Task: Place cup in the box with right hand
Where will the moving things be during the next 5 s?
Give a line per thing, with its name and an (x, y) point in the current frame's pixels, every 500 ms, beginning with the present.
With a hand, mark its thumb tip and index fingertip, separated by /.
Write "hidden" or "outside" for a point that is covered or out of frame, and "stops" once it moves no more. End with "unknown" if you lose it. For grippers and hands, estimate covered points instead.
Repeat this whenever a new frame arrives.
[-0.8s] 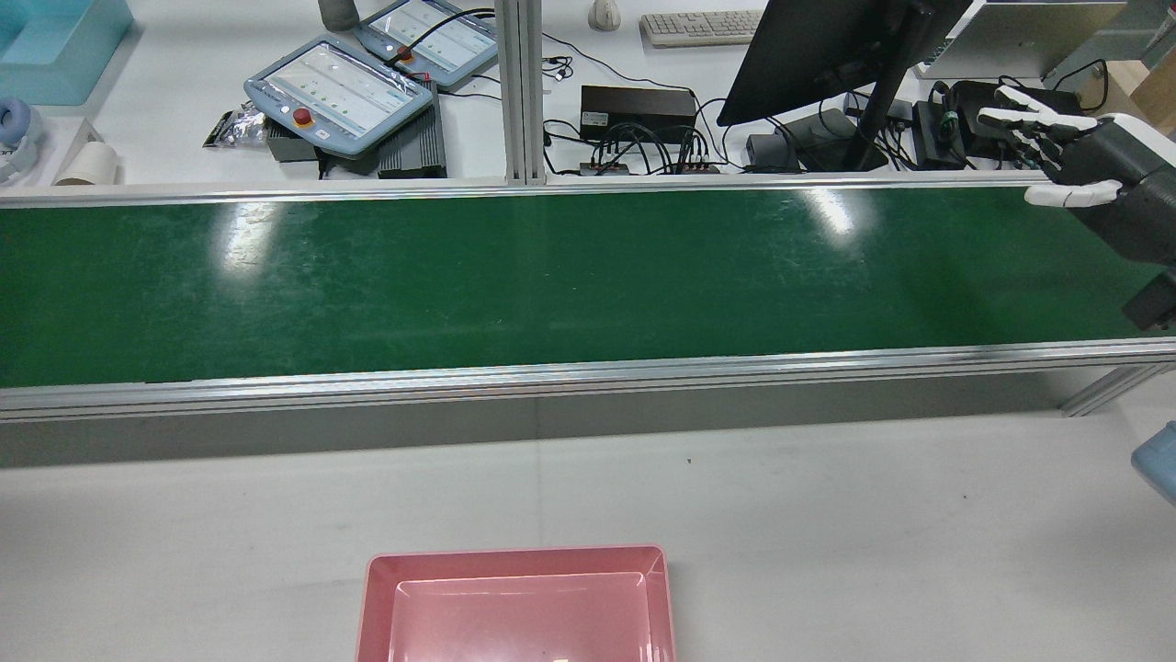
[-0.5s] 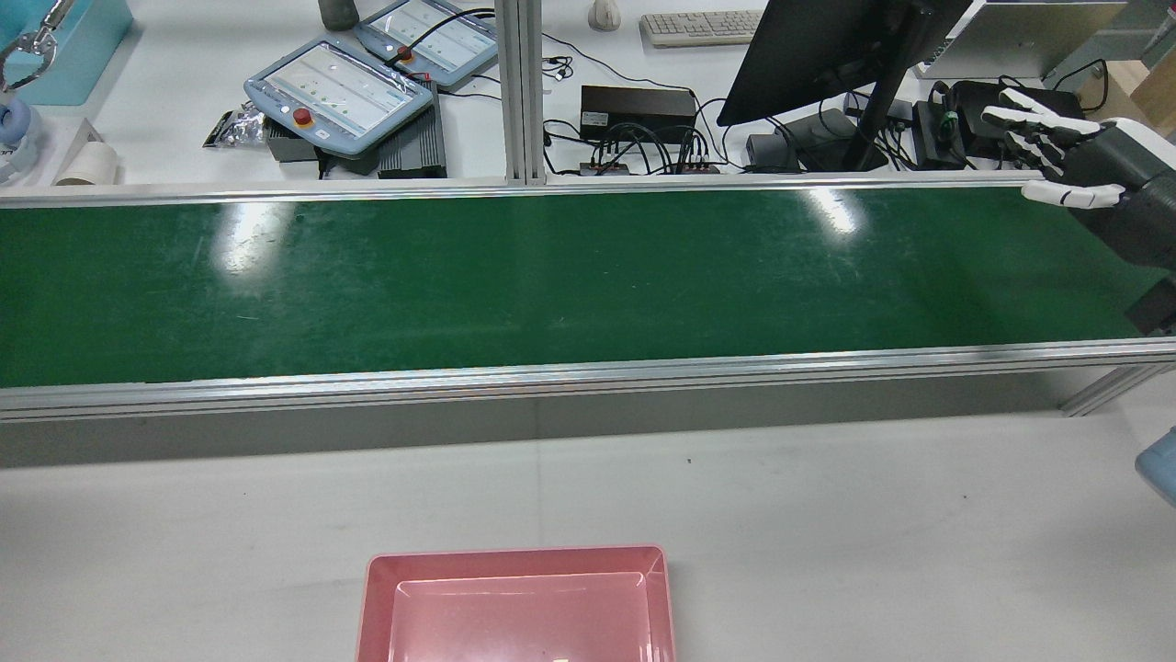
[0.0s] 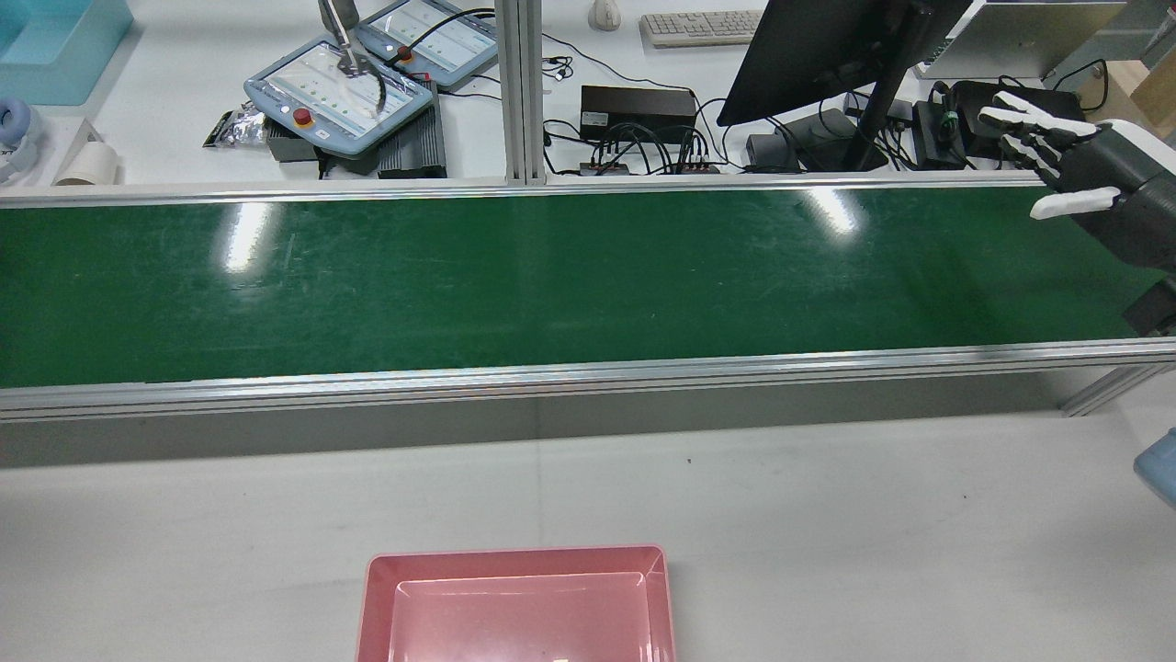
light blue plastic cup: hidden (31, 246) (127, 243) (222, 239) (321, 235) (418, 231) (511, 228) (609, 225) (703, 223) (790, 221) (854, 218)
right robot hand: (1033, 213)/(981, 112) (1026, 214)/(981, 104) (1006, 219)/(962, 120) (986, 225)/(943, 136) (965, 230)/(919, 144) (928, 226)/(885, 142) (888, 219)/(858, 145) (882, 219)/(852, 149) (877, 227)/(844, 156) (876, 243)/(835, 166) (874, 247)/(841, 181)

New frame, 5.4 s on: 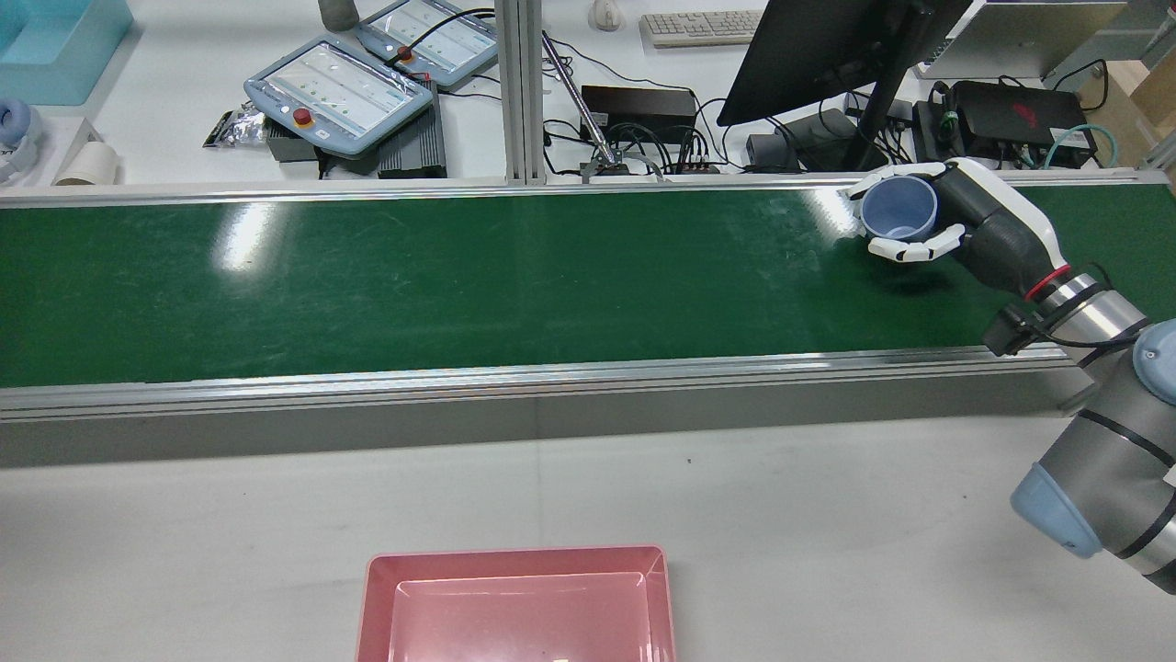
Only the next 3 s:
light blue plastic cup: (895, 215) (922, 169) (821, 302) (727, 462) (639, 598) (582, 602) (538, 605)
right robot hand: (871, 245)/(851, 195) (885, 211)/(856, 147) (788, 380)/(719, 292) (745, 533)/(607, 429) (703, 660)/(515, 540) (665, 652)/(527, 514) (636, 645)/(536, 495)

